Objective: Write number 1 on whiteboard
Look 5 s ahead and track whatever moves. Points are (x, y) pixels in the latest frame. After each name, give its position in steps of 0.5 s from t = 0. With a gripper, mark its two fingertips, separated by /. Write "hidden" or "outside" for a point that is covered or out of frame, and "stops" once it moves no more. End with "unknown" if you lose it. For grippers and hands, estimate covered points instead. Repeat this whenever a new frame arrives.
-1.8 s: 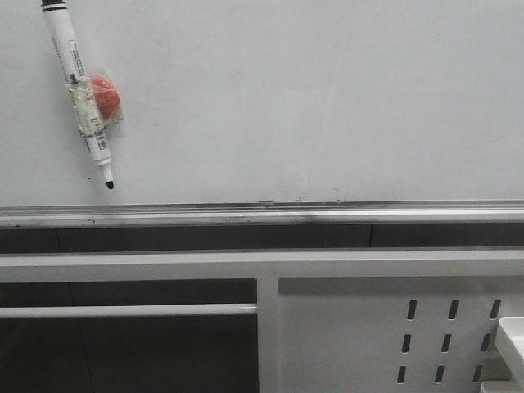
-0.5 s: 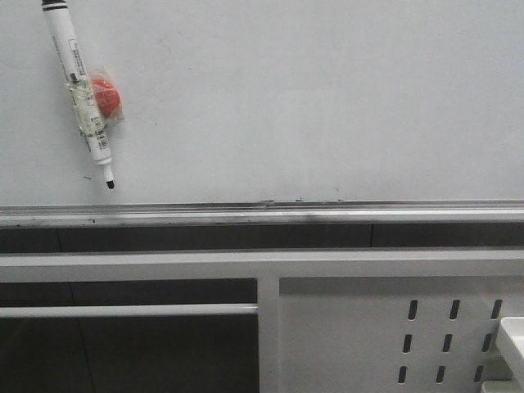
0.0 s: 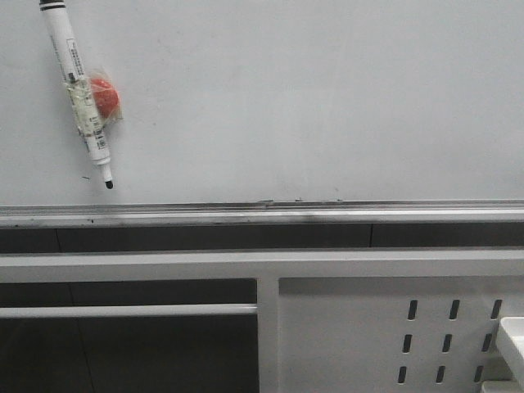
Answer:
white marker with taped red magnet: (84, 92) (84, 92) (84, 92) (84, 92) (84, 92) (84, 92) (84, 92) (82, 93) (112, 118) (185, 165) (228, 134)
left gripper: outside outside outside outside outside outside (114, 166)/(61, 153) (127, 146)/(69, 130) (142, 183)/(119, 176) (195, 247)/(176, 229) (197, 198)/(184, 168)

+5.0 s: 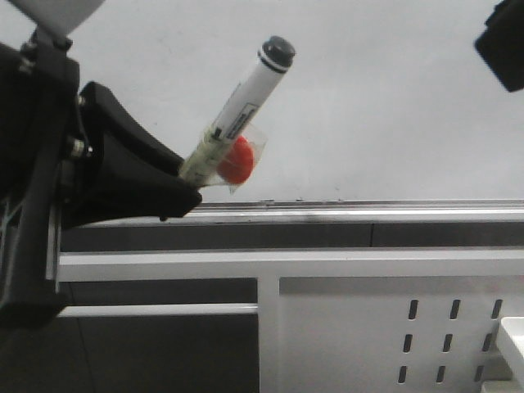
white marker with taped red magnet: (228, 134) (231, 106) (231, 106) (229, 91) (229, 92) (230, 101) (262, 68) (267, 22) (260, 4) (288, 11) (305, 74)
left gripper: (197, 198)/(184, 168) (195, 166)/(183, 133) (195, 167)/(183, 134) (194, 152)/(182, 119) (198, 150)/(182, 102) outside outside outside outside outside outside
right gripper: (493, 69)/(494, 26) (295, 87)/(301, 41) (244, 79)/(268, 61) (231, 50)/(259, 48) (236, 45)/(263, 44) (236, 53)/(263, 52) (286, 21)/(311, 21) outside outside outside (316, 70)/(341, 67)

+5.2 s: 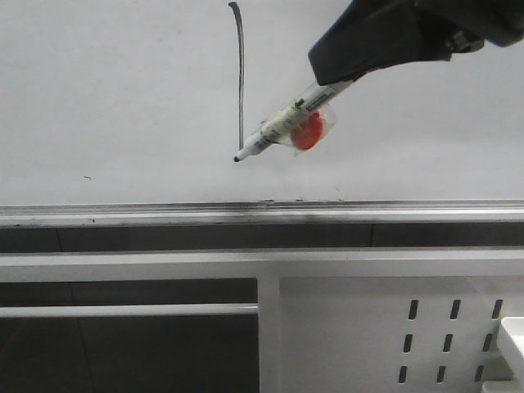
white marker with taped red magnet: (305, 110) (282, 118) (211, 84) (171, 58) (155, 55) (117, 38) (33, 57) (38, 116) (73, 131) (94, 99) (93, 98)
left gripper: outside outside (156, 140)/(131, 93) (160, 147)/(123, 101) (150, 129)/(116, 101) (128, 99)/(98, 86) (57, 118)/(26, 112) (64, 180)/(33, 176) (100, 189)/(73, 185) (129, 156)/(101, 151) (129, 156)/(100, 151)
right gripper: (316, 70)/(341, 67) (304, 44)/(337, 38) (229, 14)/(257, 11) outside outside outside outside outside outside outside outside

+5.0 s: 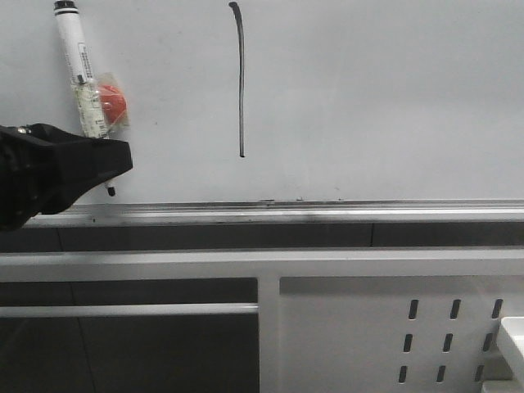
left gripper: (129, 156)/(101, 151) (137, 158)/(56, 137) (106, 169)/(39, 152) (74, 181)/(22, 168) (69, 157)/(25, 146) (80, 54)/(37, 46) outside outside outside outside outside

